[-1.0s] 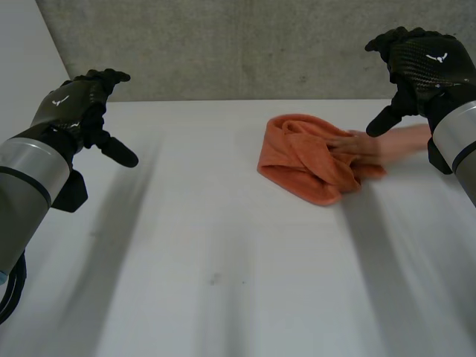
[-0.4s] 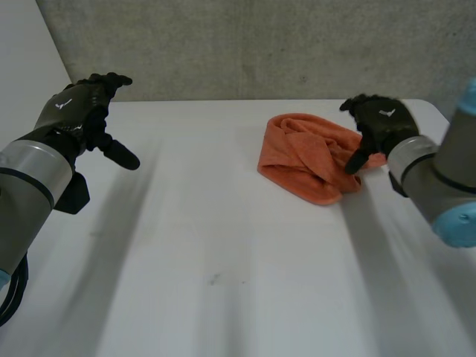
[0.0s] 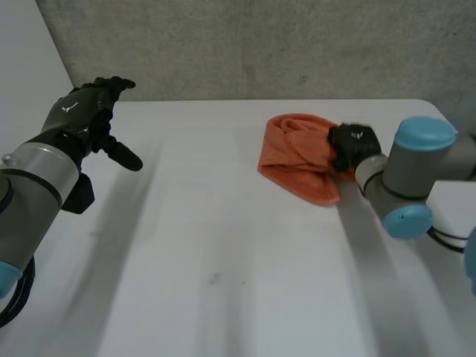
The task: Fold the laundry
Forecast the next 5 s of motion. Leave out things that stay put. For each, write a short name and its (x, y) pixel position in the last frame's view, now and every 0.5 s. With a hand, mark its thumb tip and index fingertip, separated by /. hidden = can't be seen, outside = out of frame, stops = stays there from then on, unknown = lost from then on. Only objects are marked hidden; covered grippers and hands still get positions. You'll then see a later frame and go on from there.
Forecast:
orange towel: (311, 157) (238, 231) (215, 253) (215, 253) (260, 134) (274, 167) (287, 201) (290, 208) (290, 208) (273, 202) (253, 201)
left robot hand: (140, 167)/(134, 85) (130, 155)/(120, 70) (159, 239)/(161, 161) (130, 323)/(135, 253) (112, 91)/(118, 77) (116, 162)/(123, 122) (120, 233)/(128, 167) (120, 202)/(118, 149) (132, 231)/(137, 210) (111, 165)/(115, 150) (90, 134)/(100, 120)
right robot hand: (338, 168)/(329, 143) (194, 273)/(164, 193) (323, 216)/(303, 156) (315, 227)/(297, 206) (373, 40)/(367, 22) (399, 118)/(388, 84) (425, 195)/(409, 145) (378, 231)/(359, 172) (371, 257)/(350, 196) (371, 275)/(346, 210) (377, 259)/(360, 215)

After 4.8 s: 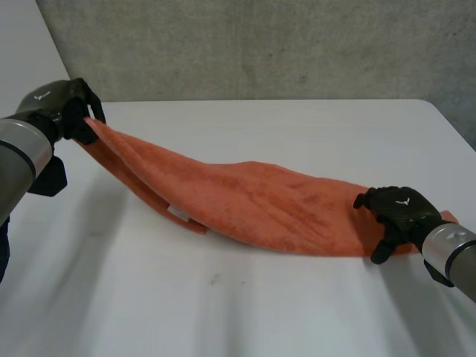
orange towel: (258, 202) (245, 199) (237, 190) (249, 200) (262, 210) (275, 219) (275, 219) (270, 215) (266, 204) (267, 202) (265, 210)
left robot hand: (94, 140)/(103, 125) (83, 126)/(94, 112) (82, 126)/(93, 112) (86, 144)/(96, 130) (90, 162)/(98, 148) (94, 179)/(101, 166) (93, 183)/(101, 169) (93, 182)/(101, 168) (79, 162)/(89, 147) (66, 155)/(78, 139) (83, 191)/(92, 175)
right robot hand: (376, 260)/(356, 206) (379, 257)/(366, 228) (395, 228)/(387, 212) (386, 241)/(375, 217) (377, 255)/(363, 222) (367, 268)/(352, 228) (384, 271)/(372, 236) (391, 254)/(380, 229) (427, 194)/(417, 175) (468, 151)/(458, 134) (447, 202)/(434, 188)

